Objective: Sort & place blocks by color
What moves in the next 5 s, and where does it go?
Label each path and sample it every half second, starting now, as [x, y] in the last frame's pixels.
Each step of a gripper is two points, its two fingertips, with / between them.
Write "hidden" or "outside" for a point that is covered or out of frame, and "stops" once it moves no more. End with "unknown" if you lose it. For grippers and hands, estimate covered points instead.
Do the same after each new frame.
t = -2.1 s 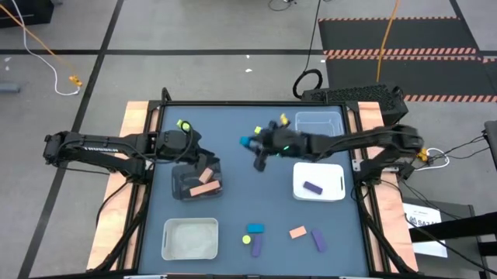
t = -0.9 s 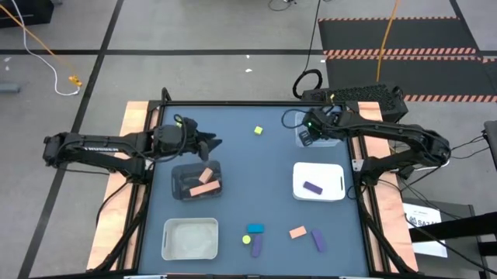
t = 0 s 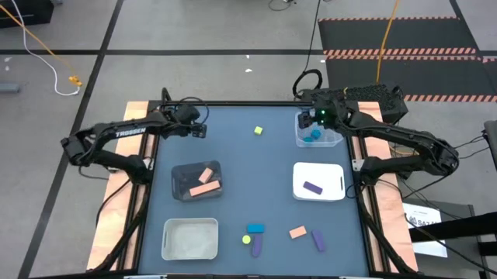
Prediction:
yellow-green arch block: hidden hidden hidden [217, 115] [220, 118] [224, 131] [212, 203] [172, 235] [176, 234] [188, 241] [195, 249]
robot's left gripper: [187, 127]/[198, 129] [186, 125]/[196, 126] [189, 126]/[192, 127] [202, 124]/[203, 124] [223, 107]/[223, 107] [222, 129]/[221, 130] [211, 205]/[211, 205] [176, 235]/[177, 235] [177, 232]/[179, 233] [179, 234]/[184, 236] [192, 232]/[192, 236]
robot's right gripper: [302, 111]/[314, 108] [305, 101]/[318, 98] [306, 101]/[318, 98] [306, 101]/[318, 98] [299, 104]/[310, 101] [287, 99]/[295, 95] [275, 125]/[278, 117] [270, 142]/[272, 131] [270, 143]/[275, 132] [257, 140]/[264, 129] [252, 131]/[261, 123]

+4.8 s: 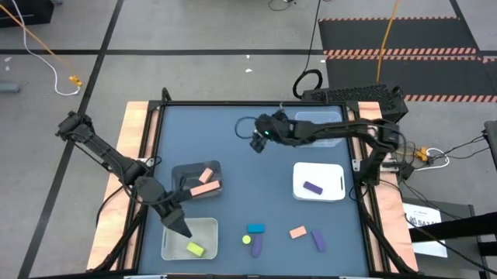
yellow-green cube: hidden [259, 130] [259, 130] [258, 130] [255, 124] [251, 109] [245, 127] [238, 134] [237, 138] [237, 140] [238, 143]
robot's left gripper: [190, 235]/[191, 238] [195, 228]/[195, 232] [199, 221]/[199, 225] [202, 216]/[202, 220] [207, 208]/[207, 213] [219, 174]/[220, 181] [229, 140]/[228, 145] [237, 138]/[237, 142] [241, 136]/[242, 139] [242, 139]/[242, 140] [242, 141]/[242, 142]
robot's right gripper: [253, 131]/[262, 122] [251, 129]/[260, 121] [255, 131]/[262, 122] [257, 136]/[261, 129] [254, 121]/[257, 117] [249, 109]/[251, 103] [245, 134]/[246, 126] [237, 139]/[239, 132] [237, 144]/[239, 137] [237, 145]/[239, 136] [252, 146]/[256, 134]

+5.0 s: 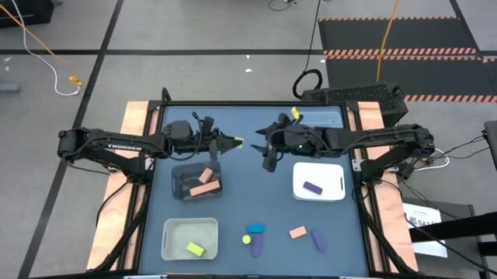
yellow-green cube: [238, 143] [224, 204] [196, 239] [204, 237] stops
yellow-green cylinder: [246, 239] [246, 239] [246, 239] [246, 239] [246, 239] [245, 240] [246, 239] [246, 237] [245, 235] [240, 225] [246, 193]
robot's left gripper: [242, 141]/[242, 142] [227, 206]/[227, 206] [201, 240]/[203, 240] [194, 235]/[198, 235] [194, 236]/[201, 235] [194, 236]/[201, 235] [198, 232]/[205, 230] [198, 232]/[205, 230] [198, 231]/[205, 230] [207, 228]/[212, 229] [228, 192]/[228, 201]
robot's right gripper: [252, 146]/[256, 134] [258, 161]/[261, 150] [256, 193]/[256, 181] [257, 220]/[255, 209] [249, 242]/[246, 230] [243, 243]/[241, 231] [244, 245]/[241, 233] [246, 245]/[243, 231] [244, 239]/[243, 232] [238, 228]/[237, 222] [247, 180]/[247, 173]

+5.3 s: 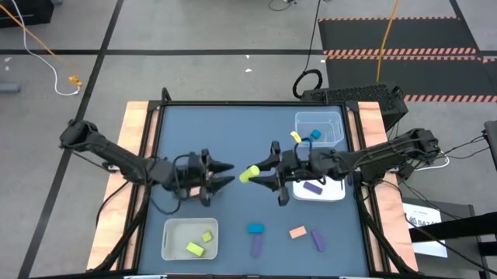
yellow-green cylinder: [249, 174] [249, 168] [250, 162] [251, 160] [252, 159] [243, 161] [243, 162] [239, 178] [222, 217] [202, 240] [201, 239]
robot's left gripper: [234, 167]/[235, 177] [239, 171]/[238, 182] [238, 162]/[240, 173] [240, 165]/[241, 176] [244, 154]/[247, 170] [247, 157]/[250, 170] [248, 163]/[249, 169] [249, 172]/[249, 176] [219, 243]/[220, 245] [196, 247]/[200, 247] [195, 250]/[205, 250]
robot's right gripper: [250, 175]/[249, 167] [248, 169]/[249, 163] [248, 167]/[249, 161] [249, 164]/[250, 158] [249, 162]/[251, 157] [240, 164]/[242, 158] [241, 168]/[242, 160] [266, 171]/[269, 160] [280, 200]/[281, 189] [283, 216]/[282, 204] [307, 230]/[304, 216]

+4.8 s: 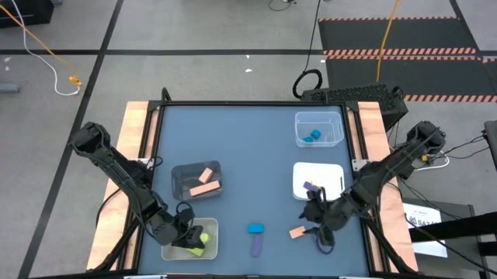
yellow-green cylinder: [201, 239] hidden [183, 237] stops
orange rectangular block: [297, 232] [297, 232] [297, 232] [295, 226] [288, 205] [274, 184] [261, 169] [246, 166] [248, 168] [245, 158] [243, 166]
robot's left gripper: [194, 249]/[204, 249] [207, 254]/[213, 252] [224, 234]/[223, 232] [232, 216]/[230, 217] [240, 189]/[242, 192] [244, 171]/[246, 174] [248, 161]/[249, 168] [247, 162]/[250, 168] [248, 164]/[249, 165] [246, 152]/[246, 154] [242, 154]/[242, 156]
robot's right gripper: [303, 233]/[299, 219] [306, 236]/[302, 223] [299, 241]/[296, 228] [296, 234]/[295, 228] [290, 218]/[290, 212] [273, 187]/[274, 180] [258, 171]/[260, 165] [244, 167]/[246, 161] [243, 172]/[245, 160] [266, 168]/[269, 156] [271, 167]/[274, 155]

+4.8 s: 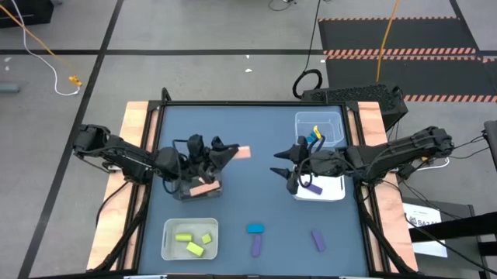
orange rectangular block: [241, 153] [245, 182] [216, 189] [212, 189] [213, 189] [214, 189] [214, 189] [214, 189] [214, 189] hidden hidden
purple rectangular block: [318, 240] [318, 240] [318, 240] [318, 240] [318, 240] hidden hidden hidden [293, 199] [296, 183] [304, 188]
robot's left gripper: [238, 146]/[238, 148] [245, 175]/[246, 177] [216, 184]/[217, 185] [203, 186]/[208, 188] [203, 186]/[208, 188] [203, 187]/[208, 190] [203, 187]/[207, 191] [203, 190]/[208, 194] [217, 194]/[220, 197] [228, 185]/[226, 189] [233, 192]/[233, 196]
robot's right gripper: [271, 166]/[274, 155] [277, 188]/[278, 177] [289, 209]/[288, 199] [323, 235]/[326, 226] [321, 235]/[331, 230] [313, 242]/[323, 238] [318, 236]/[322, 234] [311, 242]/[314, 239] [292, 202]/[293, 198] [296, 182]/[296, 176] [303, 194]/[303, 190]

